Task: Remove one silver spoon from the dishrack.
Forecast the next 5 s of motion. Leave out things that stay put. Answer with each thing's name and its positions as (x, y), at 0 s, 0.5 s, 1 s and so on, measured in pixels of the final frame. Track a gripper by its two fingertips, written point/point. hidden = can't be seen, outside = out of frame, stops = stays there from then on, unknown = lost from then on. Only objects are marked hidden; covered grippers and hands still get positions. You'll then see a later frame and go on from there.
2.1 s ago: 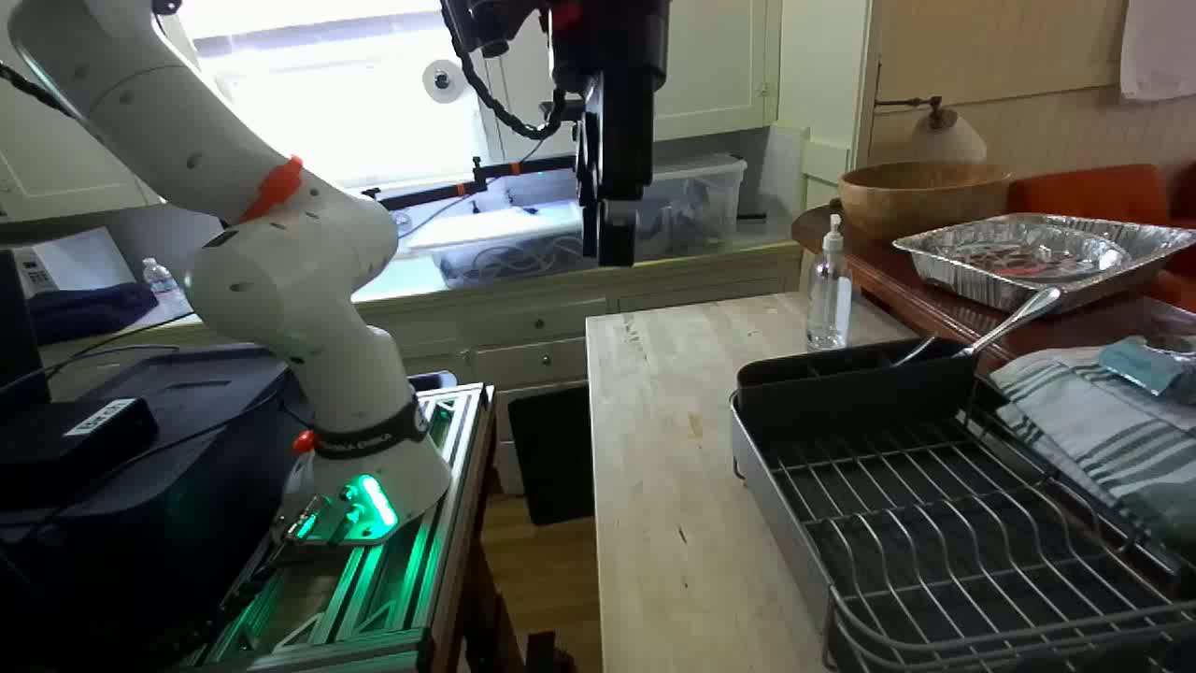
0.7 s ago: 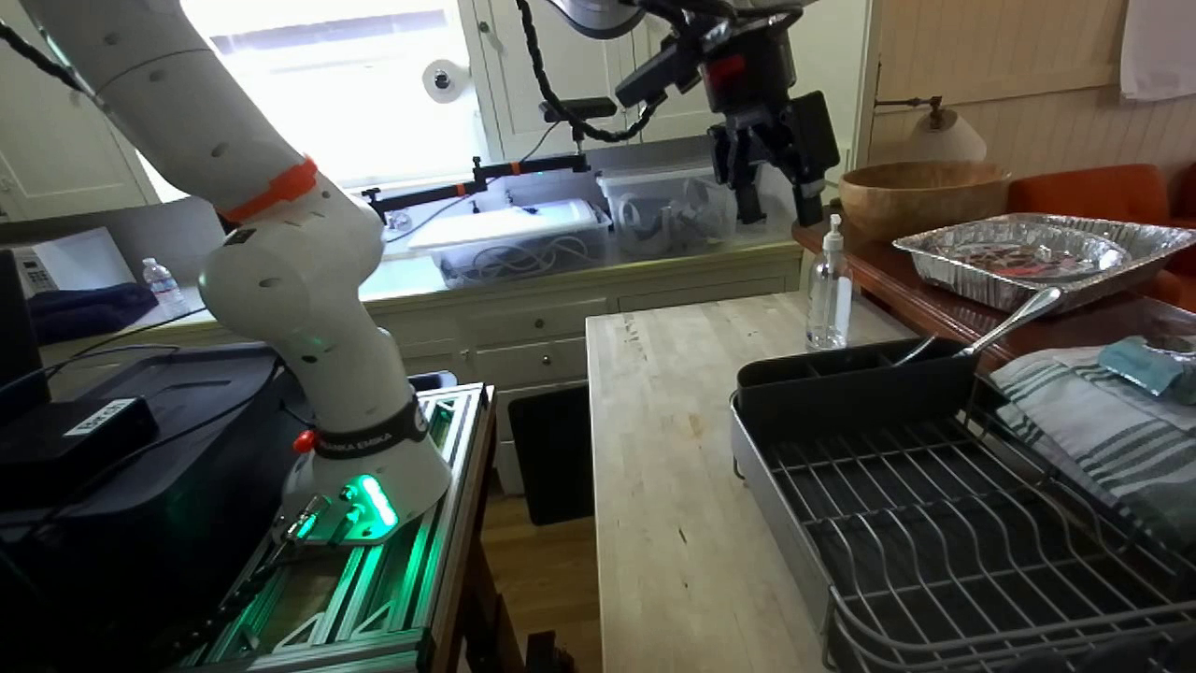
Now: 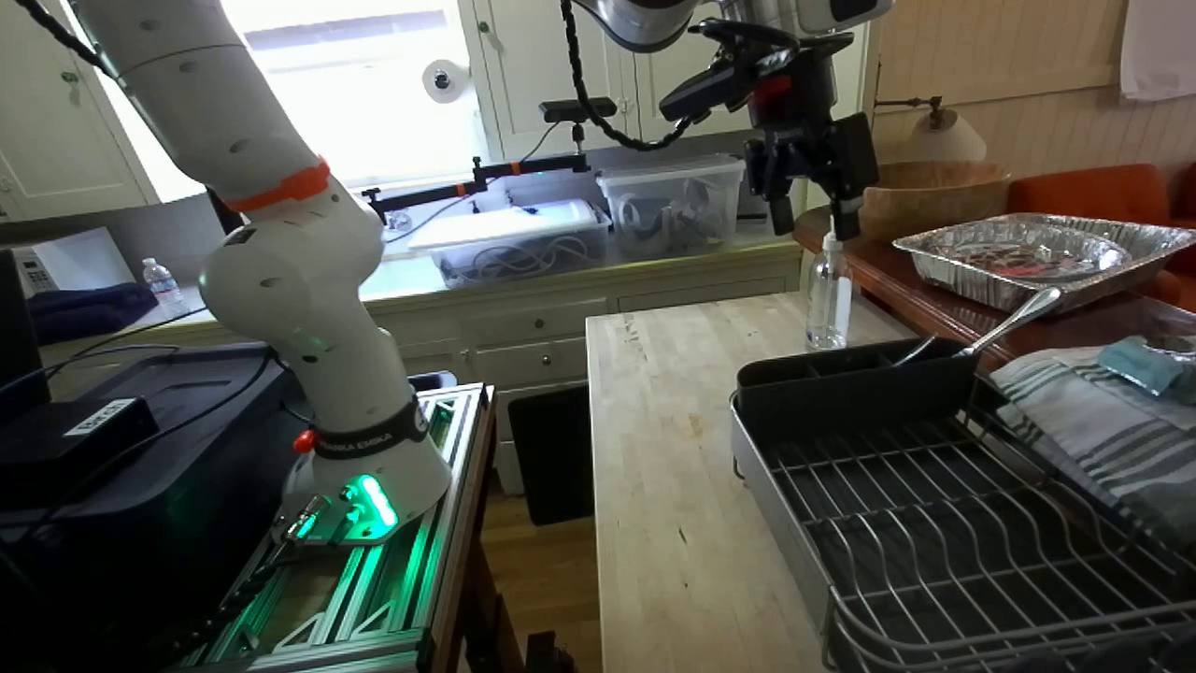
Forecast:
gripper: (849, 240)/(789, 236) (850, 269)/(806, 250) (888, 285)/(847, 261) (907, 294)/(867, 268) (914, 301)/(873, 275) (920, 315)/(880, 287) (919, 329)/(882, 296) (925, 335)/(887, 300) (933, 341)/(895, 305) (926, 345)/(897, 319) (923, 344)/(897, 320)

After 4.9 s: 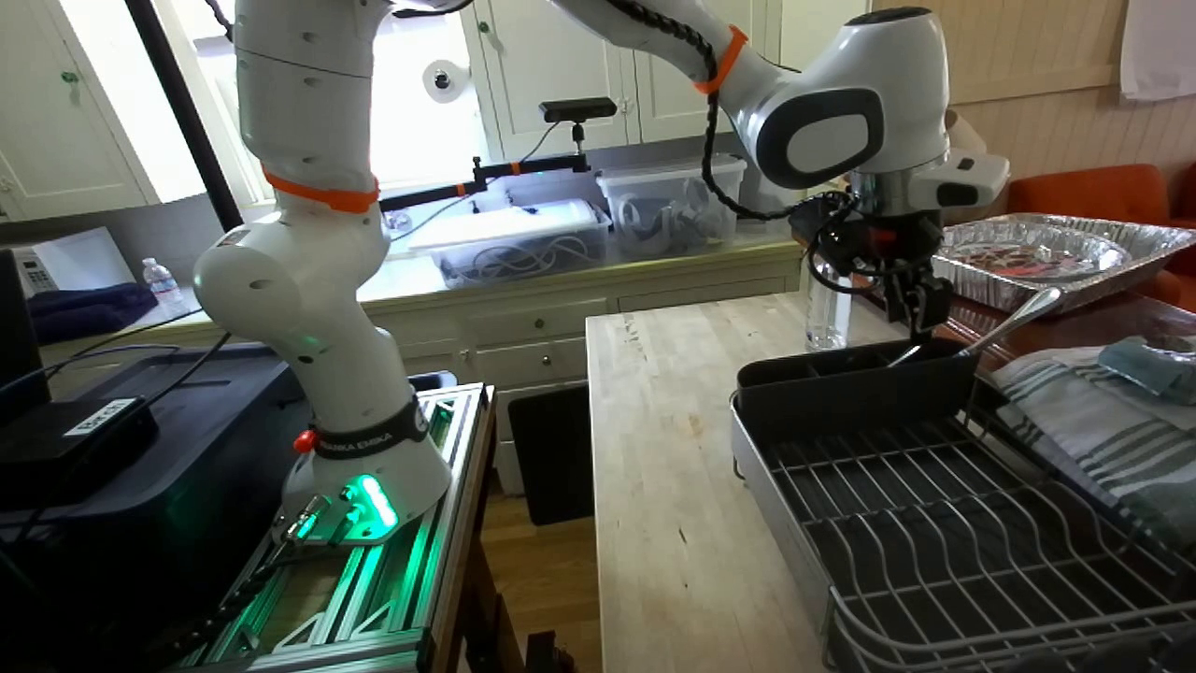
silver spoon: (875, 376) (875, 376) (873, 376) (868, 372) (871, 346) (860, 293) (807, 283) (759, 311) (747, 348) (755, 376) (765, 390)
gripper: (922, 344)/(898, 322) (933, 345)/(892, 311) (932, 353)/(910, 337) (926, 346)/(924, 344) (938, 307)/(936, 305) (930, 244)/(927, 243) (854, 230)/(852, 230) (793, 270)/(790, 269) (788, 318)/(786, 318) (799, 345)/(796, 344) (807, 361)/(805, 360)

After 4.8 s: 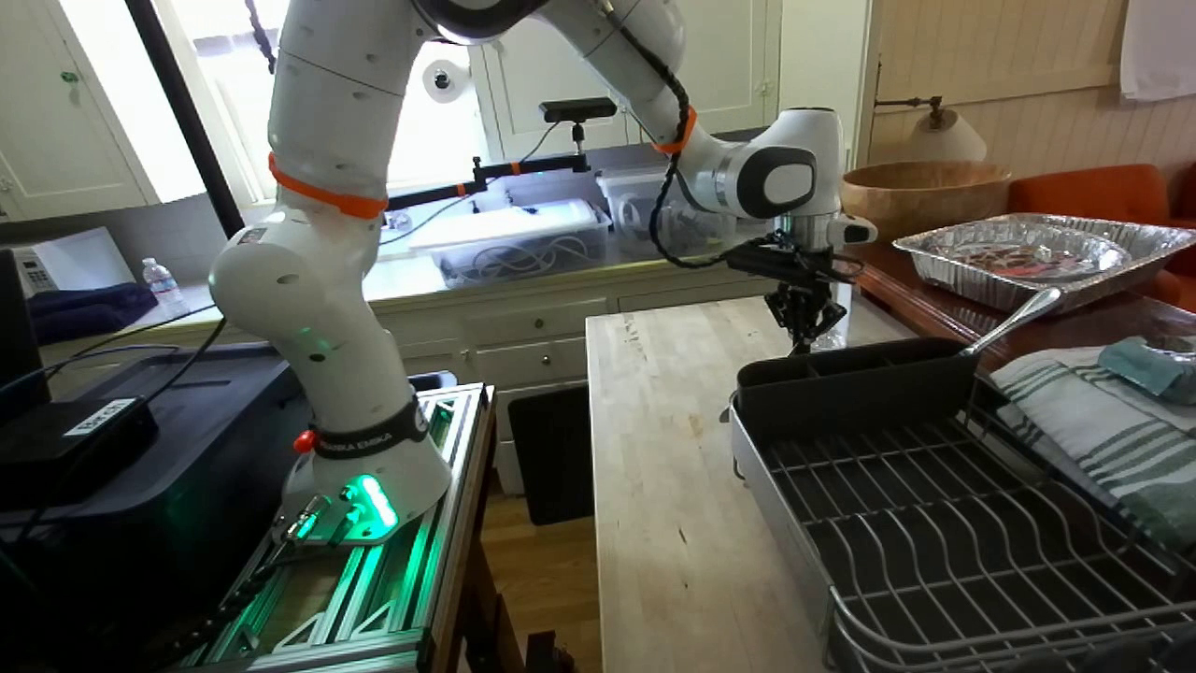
gripper: (803, 355)/(801, 354) (813, 366)/(810, 365) (819, 369)/(816, 368) (820, 372)/(817, 371) (818, 379)/(816, 378) (819, 386)/(817, 385) (819, 395)/(816, 393) (824, 414)/(808, 407) (840, 406)/(801, 389) (848, 373)/(802, 357) (852, 330)/(807, 316)

